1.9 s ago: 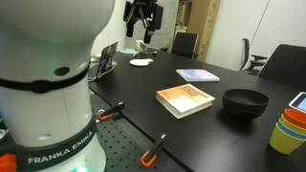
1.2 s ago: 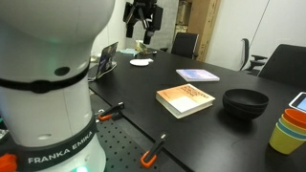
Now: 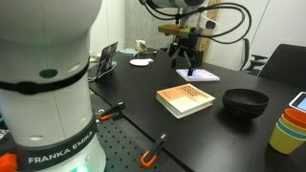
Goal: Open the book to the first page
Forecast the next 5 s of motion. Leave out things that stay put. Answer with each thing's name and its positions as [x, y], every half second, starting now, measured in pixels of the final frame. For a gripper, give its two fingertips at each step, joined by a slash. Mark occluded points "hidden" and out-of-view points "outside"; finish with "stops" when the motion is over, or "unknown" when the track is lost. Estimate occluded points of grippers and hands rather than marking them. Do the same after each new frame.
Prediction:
thick orange and white book: [185, 100] [185, 100] [185, 100] [185, 100] [185, 100] [185, 100] [184, 99] [184, 95] [182, 90] [181, 89] [179, 88]
gripper: [189, 75]/[173, 68] [197, 92]/[183, 84] [199, 104]/[187, 93] [199, 110]/[188, 97] [197, 109]/[188, 95] [197, 107]/[188, 94] [198, 97]/[187, 86] [192, 81]/[181, 73] [184, 63]/[179, 61] [177, 59]/[176, 59] [166, 64]/[165, 64]

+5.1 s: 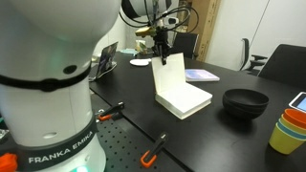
thick orange and white book: [178, 88] [177, 91] [178, 97] stops
gripper: [164, 64]/[163, 64] [154, 63]/[149, 63] [153, 60]/[142, 59] [174, 73]/[163, 70] [185, 90]/[174, 83] [182, 94]/[170, 86] [187, 98]/[175, 89] [195, 102]/[182, 90] [196, 110]/[183, 98] [196, 114]/[183, 101] [196, 110]/[185, 97]

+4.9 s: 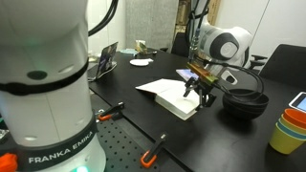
thick orange and white book: [178, 97] [178, 97] [178, 97] [178, 96] [178, 96] [178, 96] [177, 95] [176, 94] [175, 92] stops
gripper: [196, 110]/[185, 98] [195, 108]/[184, 95] [190, 105]/[181, 93] [189, 101]/[180, 88] [184, 100]/[177, 89] [183, 95]/[174, 83] [176, 92]/[168, 80] [166, 85]/[157, 74] [161, 79]/[151, 69] [156, 76]/[147, 67] [148, 76]/[139, 68]

